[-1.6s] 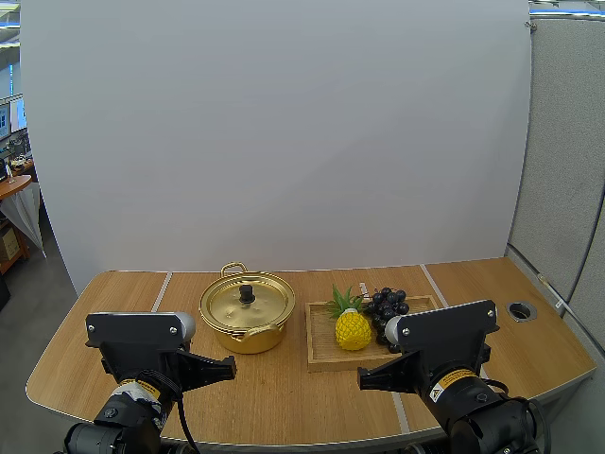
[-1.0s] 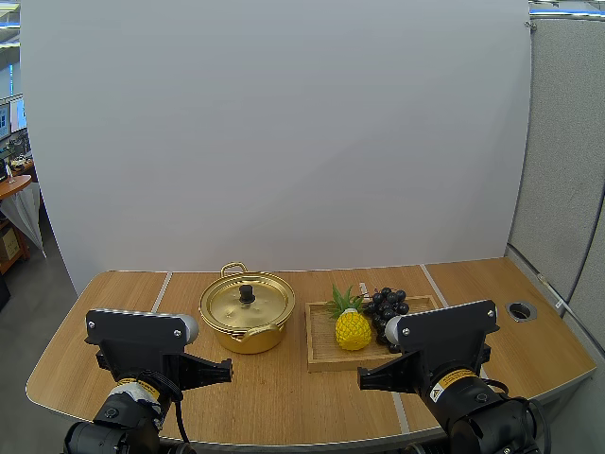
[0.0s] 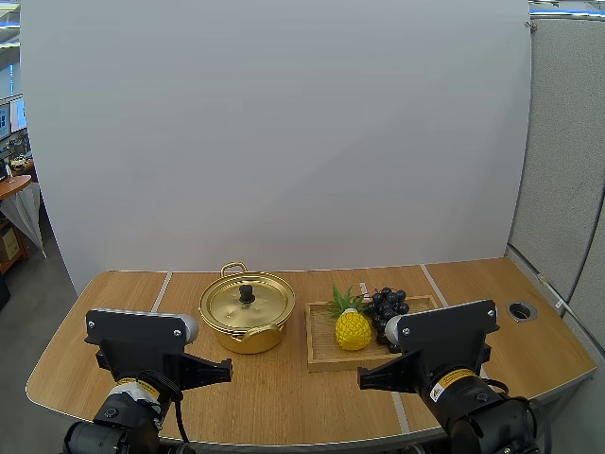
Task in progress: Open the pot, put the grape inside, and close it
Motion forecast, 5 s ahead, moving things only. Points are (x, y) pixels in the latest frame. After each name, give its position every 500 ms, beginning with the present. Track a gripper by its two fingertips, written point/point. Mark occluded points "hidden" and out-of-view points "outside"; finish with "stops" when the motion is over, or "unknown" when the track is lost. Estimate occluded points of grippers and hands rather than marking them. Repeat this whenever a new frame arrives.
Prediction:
robot's left gripper: (180, 325)/(180, 325) (153, 236)/(153, 236) (98, 145)/(98, 145) (116, 165)/(116, 165) (161, 196)/(161, 196) (138, 202)/(194, 212) (174, 202)/(221, 229) (208, 232)/(243, 255) (236, 252)/(265, 273) (239, 274)/(266, 291) (245, 282)/(261, 291)
robot's right gripper: (410, 337)/(410, 337) (435, 231)/(435, 231) (485, 180)/(485, 180) (493, 190)/(493, 190) (442, 220)/(442, 220) (410, 223)/(470, 217) stops

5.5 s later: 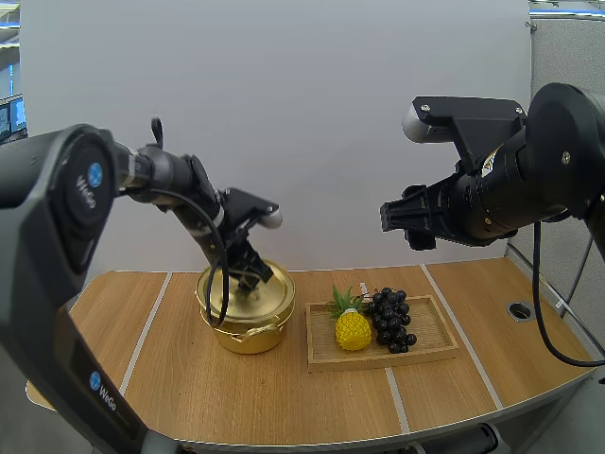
gold pot lid with black knob: (245, 291) (234, 149) hidden hidden hidden hidden hidden hidden hidden hidden hidden
robot's left gripper: (247, 274)/(258, 280) (235, 129)/(249, 137) outside outside stops
robot's right gripper: (410, 223)/(470, 217) (410, 223)/(470, 217) (410, 222)/(470, 216) (404, 203)/(462, 199) (378, 230)/(428, 228) (384, 265)/(428, 264) (373, 295)/(414, 293) (371, 302)/(411, 300) (370, 314)/(409, 311) (374, 316)/(403, 314) (385, 298)/(399, 297)

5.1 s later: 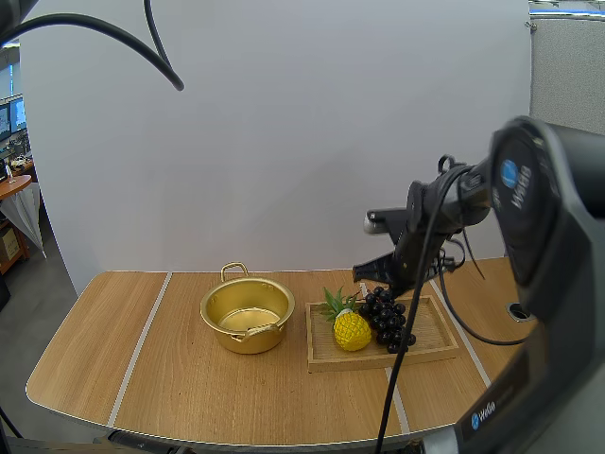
bunch of dark grapes: (388, 320) (388, 320) (388, 320) (388, 320) (388, 320) (388, 320) (388, 320) (387, 321) (390, 312) (398, 265) (365, 211)
robot's right gripper: (391, 288)/(395, 288) (403, 233)/(403, 233) (396, 237)/(401, 236) (375, 229)/(420, 227) (371, 262)/(413, 261) (367, 292)/(406, 290) (365, 314)/(402, 313) (370, 316)/(403, 315) (374, 313)/(397, 312) (387, 236)/(413, 236) (339, 177)/(365, 177)

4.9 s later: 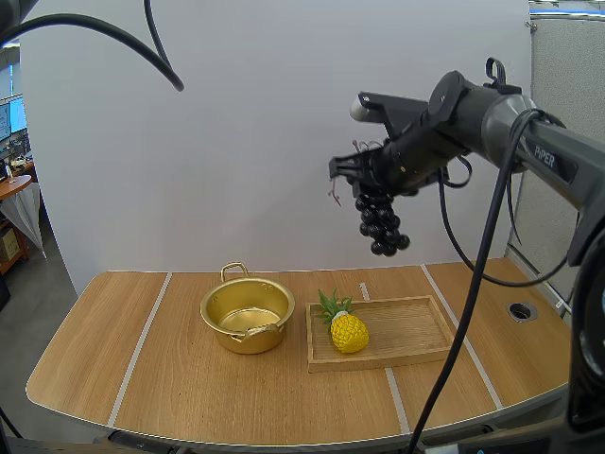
bunch of dark grapes: (379, 214) (301, 232) (264, 273) (258, 295) (255, 301) (252, 307) stops
robot's right gripper: (354, 182)/(379, 183) (263, 201)/(287, 198) (233, 244)/(255, 239) (235, 278)/(254, 273) (235, 296)/(254, 291) (234, 309)/(253, 303) (229, 315)/(261, 305) (224, 290)/(258, 280) (216, 220)/(256, 212) (230, 222)/(275, 211) (277, 248)/(326, 229)

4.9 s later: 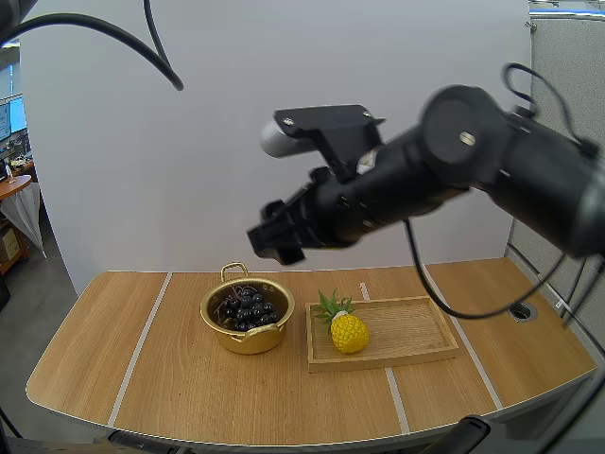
gold pot lid with black knob: hidden hidden hidden (165, 0) (187, 36) (218, 122) (232, 238) (241, 275) (247, 288) (245, 294) (248, 295)
robot's left gripper: outside outside outside outside outside (209, 75)/(224, 83) (234, 197)/(245, 204) (239, 248)/(249, 256) (248, 263)/(257, 270) (248, 270)/(257, 276) (250, 276)/(259, 282)
robot's right gripper: (262, 238)/(310, 221) (353, 288)/(361, 284) (387, 297)/(387, 297) (390, 308)/(390, 308) (390, 309)/(390, 309) stops

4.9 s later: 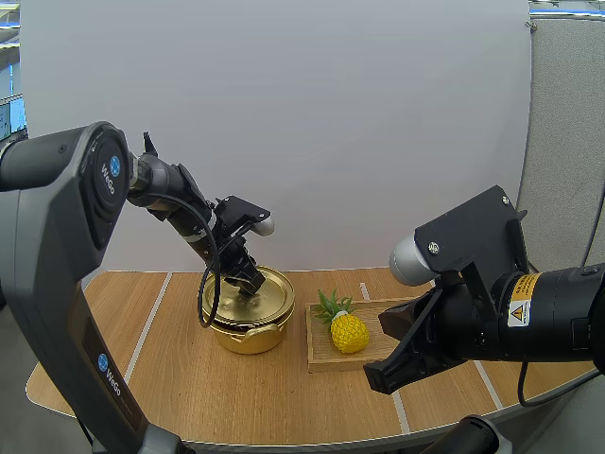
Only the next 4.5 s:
robot's left gripper: (250, 275)/(259, 281) (250, 280)/(259, 286) (251, 281)/(260, 287) (251, 282)/(260, 288) (248, 282)/(272, 297) (246, 229)/(271, 248) (229, 69)/(263, 101) outside outside outside
robot's right gripper: (391, 313)/(391, 313) (391, 313)/(391, 313) (391, 313)/(391, 313) (391, 313)/(391, 313) (391, 313)/(391, 313) (391, 313)/(391, 313) (391, 313)/(391, 313) (391, 313)/(391, 313) (391, 313)/(391, 313) (412, 269)/(412, 269)

